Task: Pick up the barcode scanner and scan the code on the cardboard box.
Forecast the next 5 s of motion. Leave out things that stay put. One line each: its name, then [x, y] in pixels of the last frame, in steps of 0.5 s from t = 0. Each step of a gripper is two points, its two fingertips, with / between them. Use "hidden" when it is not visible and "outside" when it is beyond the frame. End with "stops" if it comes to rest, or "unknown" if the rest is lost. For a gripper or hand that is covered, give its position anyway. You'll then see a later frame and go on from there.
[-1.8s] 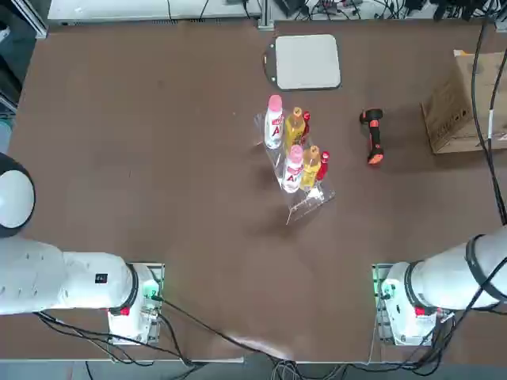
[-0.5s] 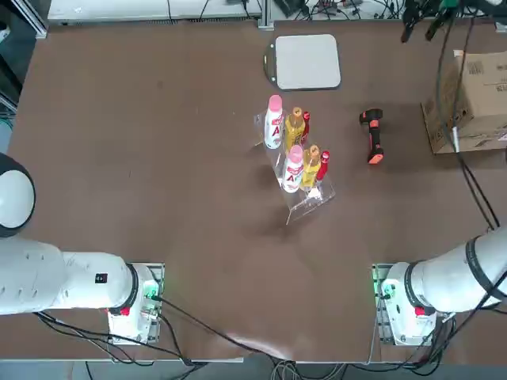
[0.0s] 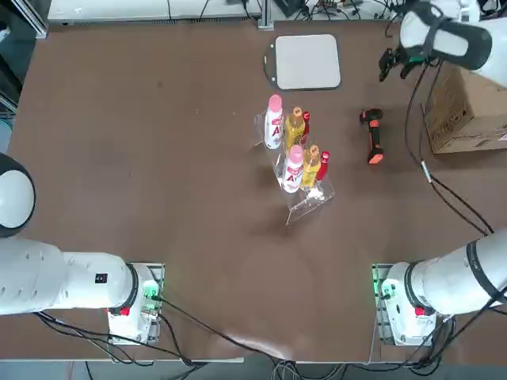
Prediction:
right gripper: [381, 81]/[402, 78] [365, 109]/[385, 105] [363, 116]/[382, 113] [362, 117]/[381, 114] [364, 114]/[383, 111] [364, 118]/[384, 116] [364, 124]/[384, 122] [364, 130]/[383, 127] [364, 134]/[382, 132] stops

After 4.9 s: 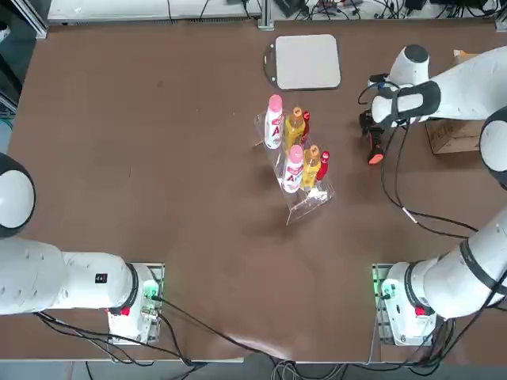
black and orange barcode scanner: [373, 136] [374, 133] [375, 129] [387, 113] [410, 85] [478, 71] [501, 72] [498, 67] [493, 67] stops
right gripper: [364, 135]/[379, 133] [366, 133]/[380, 130] [367, 130]/[381, 127] [378, 115]/[393, 111] [400, 85]/[417, 82] [464, 72]/[486, 71] [489, 75]/[505, 73] [485, 70]/[505, 69] [480, 71]/[503, 69] [477, 74]/[500, 72] [478, 75]/[501, 72]

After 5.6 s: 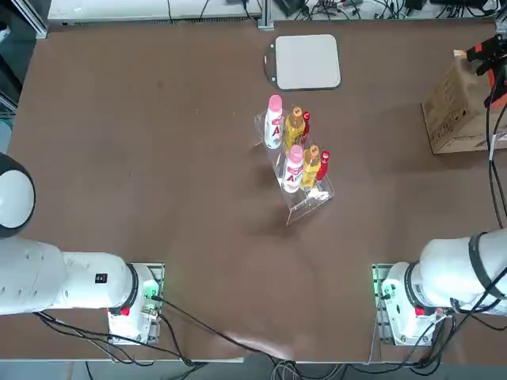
black and orange barcode scanner: [492, 70] [493, 70] [483, 67] [452, 70] [401, 81] [387, 114] [379, 126] [374, 129] stops
right gripper: [478, 74]/[501, 72] [480, 75]/[503, 72] [470, 71]/[493, 69] [438, 73]/[459, 71] [390, 83]/[406, 80] [378, 115]/[392, 112] [371, 127]/[385, 123] [366, 130]/[381, 126] [365, 120]/[385, 117] [377, 91]/[399, 90] [407, 57]/[431, 60]

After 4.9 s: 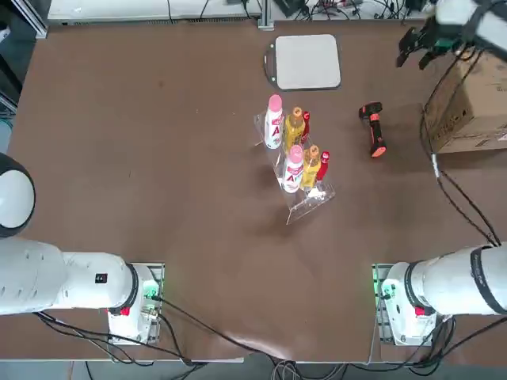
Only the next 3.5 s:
right gripper: [398, 66]/[421, 68] [420, 36]/[447, 41] [423, 21]/[451, 26] [421, 17]/[449, 21] outside outside outside outside

